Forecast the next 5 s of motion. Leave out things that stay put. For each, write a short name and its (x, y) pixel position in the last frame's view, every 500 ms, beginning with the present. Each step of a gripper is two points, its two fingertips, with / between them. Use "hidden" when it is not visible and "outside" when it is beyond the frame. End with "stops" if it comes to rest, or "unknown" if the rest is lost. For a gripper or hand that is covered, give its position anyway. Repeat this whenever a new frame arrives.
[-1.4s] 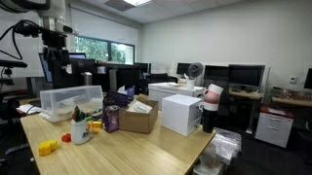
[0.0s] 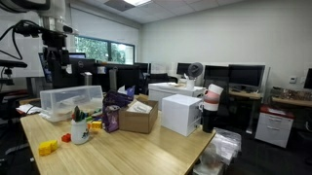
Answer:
gripper: (63, 75)/(52, 72) (63, 75)/(52, 72) (63, 75)/(52, 72) (63, 75)/(52, 72) (57, 66)/(45, 62) (49, 58)/(36, 54) (45, 51)/(32, 51) (46, 51)/(33, 51) (51, 52)/(38, 53) (61, 58)/(50, 60) (69, 62)/(59, 62)

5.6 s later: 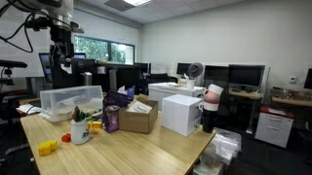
gripper: (67, 67)/(57, 68) (76, 73)/(66, 73) (81, 75)/(71, 74) (79, 74)/(69, 71) (78, 76)/(67, 73) (81, 80)/(69, 76) (83, 81)/(71, 77) (83, 85)/(72, 81) (83, 88)/(72, 84) (82, 90)/(74, 86) (82, 90)/(78, 87)

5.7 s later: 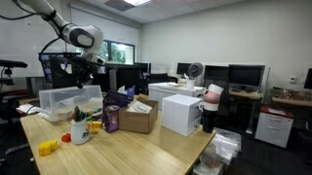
clear plastic bin: (70, 103) (70, 103) (70, 103) (70, 103) (70, 103) (68, 103) (65, 104) stops
gripper: (80, 88)/(79, 88) (83, 90)/(78, 87) (84, 90)/(75, 85) (83, 91)/(73, 85) (80, 92)/(74, 88) (76, 91)/(73, 90) (74, 92)/(71, 90) (74, 92)/(72, 90) (72, 92)/(70, 90) stops

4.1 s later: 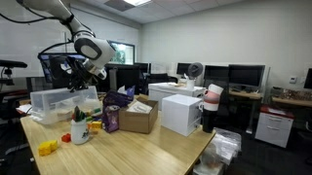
gripper: (71, 92)/(69, 89) (70, 93)/(68, 90) (71, 91)/(69, 88) (75, 88)/(73, 85) (80, 86)/(75, 80) (82, 82)/(73, 77) (79, 81)/(70, 76) (72, 86)/(65, 80) (63, 91)/(57, 84) (58, 86)/(53, 80) (58, 84)/(51, 79)

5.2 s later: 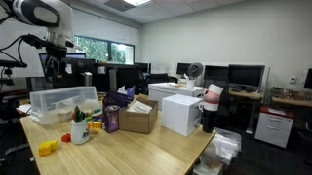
clear plastic bin: (63, 105) (63, 105) (63, 105) (63, 105) (65, 105) (66, 105) (69, 106) (72, 106) (73, 107) (73, 108) (74, 110)
gripper: (57, 82)/(49, 77) (57, 77)/(46, 72) (59, 82)/(47, 77) (63, 88)/(51, 83) (68, 93)/(56, 89) (70, 95)/(59, 91) (72, 95)/(63, 92) (73, 96)/(66, 93) (72, 97)/(66, 94) (70, 99)/(66, 96) (70, 100)/(67, 97)

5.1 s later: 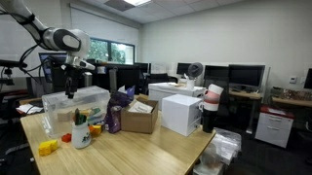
clear plastic bin: (75, 110) (76, 111) (76, 112) (76, 113) (76, 114) (77, 115) (78, 115) (78, 115) stops
white mug with pens: (81, 134) (81, 136) (81, 138) (82, 141) (81, 141) (82, 142) (83, 144) (84, 145) stops
purple snack bag: (117, 112) (118, 112) (119, 113) (121, 114) (122, 114) (123, 115) (124, 115) stops
open cardboard box: (140, 116) (141, 116) (141, 116) (143, 116) (144, 117) (145, 117) (146, 117) stops
red toy block: (66, 138) (67, 138) (68, 140) (72, 141) (75, 143) hidden hidden hidden hidden hidden hidden
yellow toy block: (97, 129) (98, 131) (100, 132) (104, 134) (106, 135) (109, 136) (111, 137) (112, 137) (112, 137) stops
orange and green toy block: (90, 130) (91, 132) (93, 134) (95, 137) (95, 139) (96, 140) (99, 141) (100, 142) (100, 142) stops
blue toy block: (99, 124) (100, 125) (101, 126) (104, 127) (106, 128) (108, 128) (109, 129) (110, 129) (111, 130) stops
dark blue toy block: hidden hidden (89, 127) (93, 129) (95, 130) (97, 131) (98, 132) (99, 132) stops
gripper: (70, 100)/(68, 98) (70, 101)/(69, 98) (70, 103)/(70, 99) (70, 104)/(72, 101) (71, 105)/(73, 101) (72, 105)/(74, 102) (73, 106)/(75, 102) (74, 106)/(77, 102) (74, 106)/(77, 102) stops

